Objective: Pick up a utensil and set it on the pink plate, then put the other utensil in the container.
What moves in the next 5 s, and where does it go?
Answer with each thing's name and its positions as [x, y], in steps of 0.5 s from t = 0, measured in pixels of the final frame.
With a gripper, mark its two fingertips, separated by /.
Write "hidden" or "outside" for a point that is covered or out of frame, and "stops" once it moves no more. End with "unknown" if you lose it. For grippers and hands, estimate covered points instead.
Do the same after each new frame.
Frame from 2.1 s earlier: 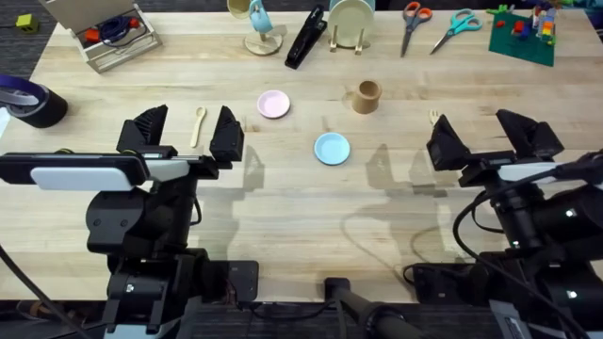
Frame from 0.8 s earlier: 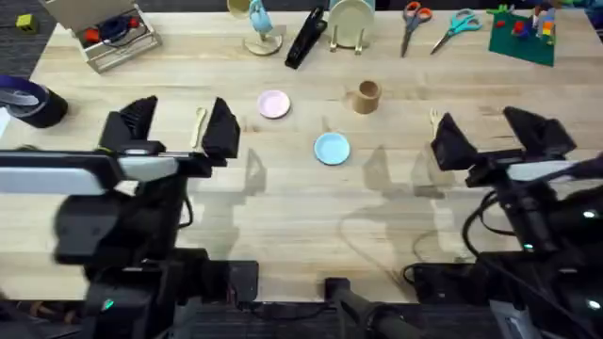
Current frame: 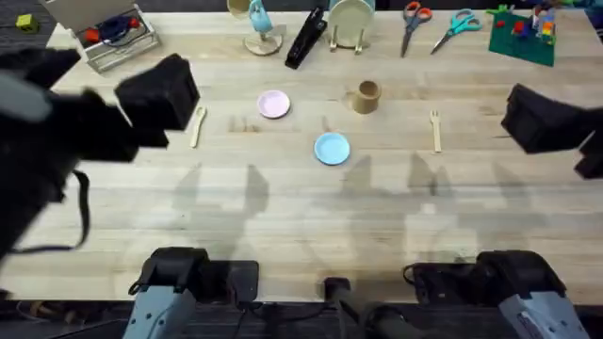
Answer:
wooden spoon: [198, 127] [198, 127] [198, 127] [198, 127] [198, 127] [198, 127] [198, 127] [198, 127] [198, 127] [207, 126] [215, 120]
robot's left gripper: [76, 51]/[166, 54] [84, 20]/[170, 24] [92, 28]/[174, 32] [91, 30]/[174, 37] [129, 64]/[193, 70] [163, 107]/[212, 109] [179, 116]/[221, 117] [186, 125]/[225, 125] [188, 126]/[225, 125] [191, 126]/[225, 126] [211, 124]/[211, 124]
robot's right gripper: [522, 86]/outside [522, 87]/outside [514, 91]/[594, 79] stops

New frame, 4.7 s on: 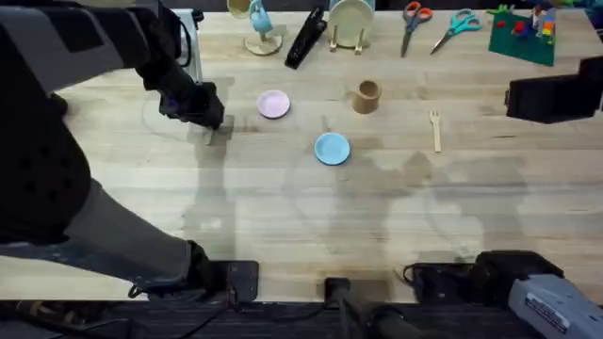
wooden spoon: [212, 125] [216, 117] [221, 108] [237, 103] [257, 98] [270, 98] [271, 103] stops
robot's left gripper: [210, 124]/[212, 124] [210, 126]/[210, 126] [214, 109]/[214, 109] [245, 82]/[245, 82] [266, 81]/[266, 81] [272, 96]/[272, 96] [273, 102]/[273, 102] [270, 101]/[276, 103] [267, 95]/[279, 98] [239, 55]/[276, 64] [198, 42]/[260, 59]

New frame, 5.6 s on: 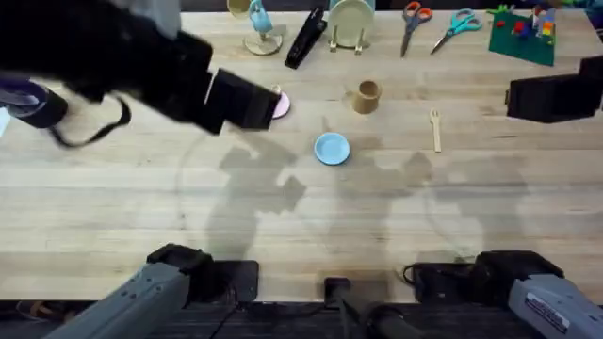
wooden fork: [436, 131] [436, 131] [436, 131] [436, 131] [436, 131] [436, 131] [436, 131] [436, 131] [435, 128] [434, 129] [454, 101]
robot's left gripper: [203, 77]/[261, 103] [226, 86]/[276, 115] [247, 79]/[290, 119] [263, 86]/[300, 125] [266, 83]/[302, 123] [265, 88]/[301, 127] [265, 91]/[300, 130] stops
robot's right gripper: [515, 92]/[595, 80] [514, 94]/[591, 91] [489, 108]/[556, 113] [464, 107]/[522, 113] [444, 116]/[494, 123] [426, 117]/[470, 123] [414, 125]/[454, 130] [414, 125]/[454, 130] [433, 122]/[434, 122] [434, 122]/[434, 122] [451, 96]/[451, 96]

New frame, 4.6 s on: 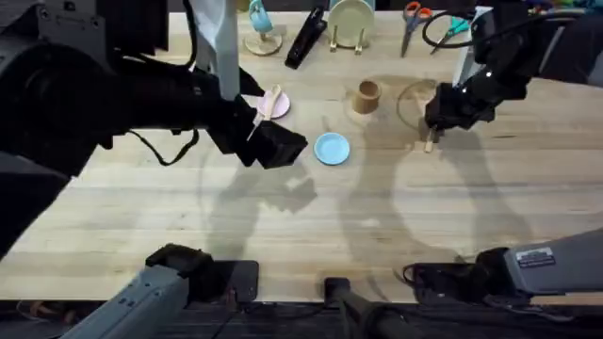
wooden fork: [433, 130] [459, 94] [470, 36] [433, 34] [417, 44] [400, 55] [390, 57] [390, 54] [390, 50] [383, 55] [378, 57]
robot's left gripper: [264, 94]/[300, 132] [264, 94]/[300, 132] [264, 94]/[300, 133] [264, 98]/[299, 136] [264, 99]/[298, 137] [264, 100]/[298, 139] [263, 104]/[297, 143] stops
robot's right gripper: [434, 124]/[434, 124] [459, 86]/[459, 86] [471, 25]/[471, 25] [433, 27]/[433, 27] [420, 33]/[420, 32] [397, 45]/[397, 45] [394, 51]/[394, 51] [394, 49]/[394, 49] [395, 46]/[395, 46] [384, 44]/[384, 44] [380, 50]/[380, 50]

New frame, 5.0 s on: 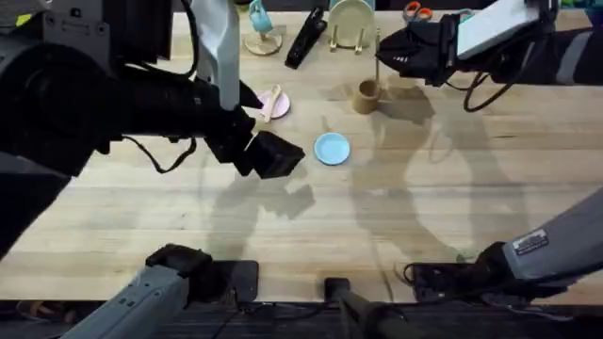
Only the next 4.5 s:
wooden fork: [378, 57] [374, 67] [370, 79] [367, 84] [367, 84] [362, 91] stops
robot's right gripper: [380, 50]/[380, 50] [376, 60]/[376, 60] [372, 71]/[372, 70] [370, 77]/[370, 77] [370, 78]/[370, 75] [370, 95]/[371, 60] [369, 74]/[370, 42] [375, 29]/outside [406, 68]/[430, 33] [444, 160]/[478, 116]

